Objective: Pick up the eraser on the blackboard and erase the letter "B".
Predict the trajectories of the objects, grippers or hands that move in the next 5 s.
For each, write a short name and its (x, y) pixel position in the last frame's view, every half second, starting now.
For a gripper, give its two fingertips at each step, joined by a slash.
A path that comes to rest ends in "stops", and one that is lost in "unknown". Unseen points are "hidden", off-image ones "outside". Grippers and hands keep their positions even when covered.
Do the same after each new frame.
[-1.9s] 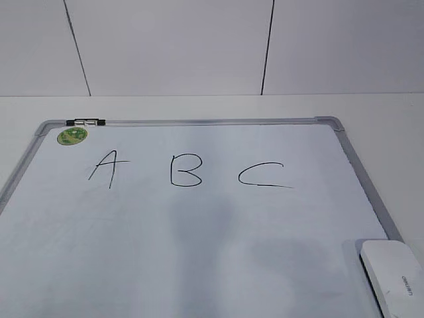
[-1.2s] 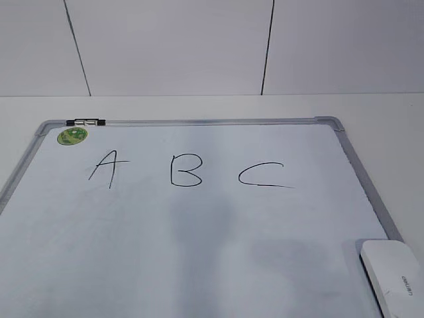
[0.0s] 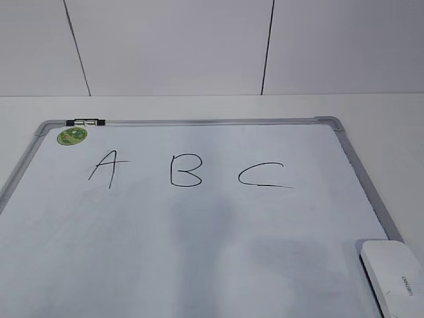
robot's left gripper: outside outside outside outside outside outside outside outside/(15, 162) (14, 160)/(30, 161) (20, 172)/(36, 172) (24, 178)/(39, 178)

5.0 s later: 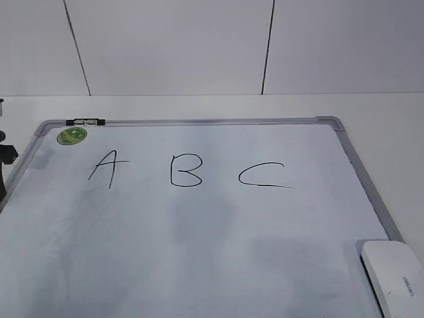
robot's left gripper: (25, 181)/(40, 181) (26, 186)/(41, 186) (26, 186)/(41, 186) (26, 186)/(41, 186) (26, 186)/(41, 186) (27, 186)/(42, 186) (36, 187)/(37, 187) stops

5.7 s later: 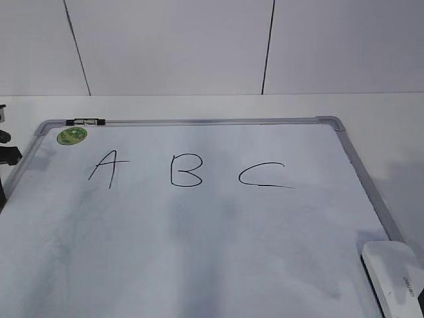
white eraser: (397, 286) (397, 286) (397, 286) (397, 286) (397, 286) (397, 286) (398, 286) (399, 286) (404, 283) (413, 264) (371, 180)
robot's right gripper: outside (397, 296)/outside (383, 297)/outside (378, 295)/outside (376, 288)/(423, 287) (380, 300)/outside (380, 311)/outside (382, 310)/(423, 308) (388, 308)/outside (400, 284)/outside (352, 182)/(392, 180)

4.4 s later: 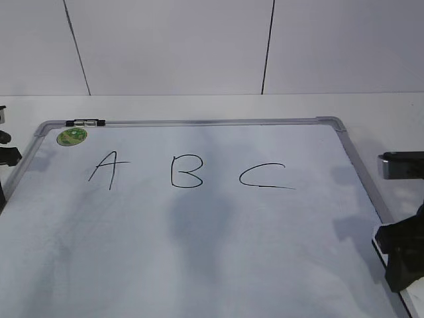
white eraser: (414, 276) (380, 198) (302, 160) (215, 154) (189, 169) (186, 179) (183, 179) (184, 175) (192, 168) (204, 157) (180, 168)
robot's left gripper: (36, 189)/(37, 189) (36, 190)/(36, 190) (35, 191)/(36, 191) (34, 192)/(35, 192) (34, 195)/(34, 195) stops
robot's right gripper: (399, 292)/outside (370, 197)/(411, 194) (262, 158)/(295, 152) (194, 154)/(223, 149) (169, 173)/(198, 166) (165, 182)/(193, 171) (163, 185)/(190, 173) (168, 183)/(194, 171) (182, 167)/(208, 158) (188, 161)/(214, 153) (160, 174)/(187, 163)

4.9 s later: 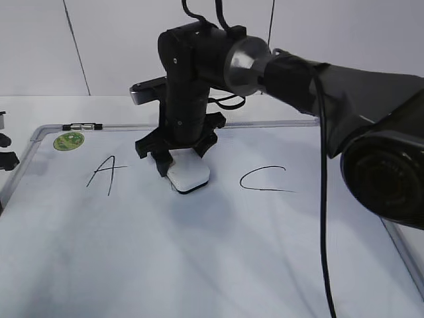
white eraser: (182, 167) (167, 171) (166, 175) (177, 169) (208, 151) (213, 149) (204, 135) (196, 146) (181, 177) (184, 193) (185, 192)
robot's right gripper: (162, 173)/(188, 162) (146, 179)/(174, 170) (151, 178)/(179, 167) (156, 176)/(183, 165) (196, 155)/(222, 148) (198, 153)/(224, 146) (186, 140)/(213, 131) (177, 149)/(207, 139) (161, 176)/(191, 164) (163, 200)/(191, 186) (169, 196)/(196, 180)

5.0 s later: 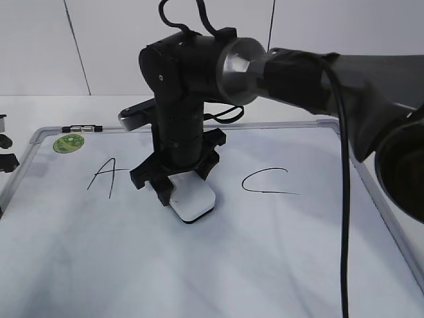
white eraser: (185, 192) (200, 181) (217, 171) (195, 183) (190, 185) (195, 177) (218, 162) (220, 141) (221, 121) (273, 122) (301, 123)
robot's right gripper: (169, 196)/(196, 180) (185, 183)/(212, 170) (202, 173)/(228, 163) (177, 188)/(203, 173) (169, 193)/(196, 178) (176, 183)/(204, 173) (207, 162)/(234, 157) (205, 152)/(232, 147) (201, 118)/(228, 115) (236, 122)/(267, 116) (308, 124)/(344, 116)

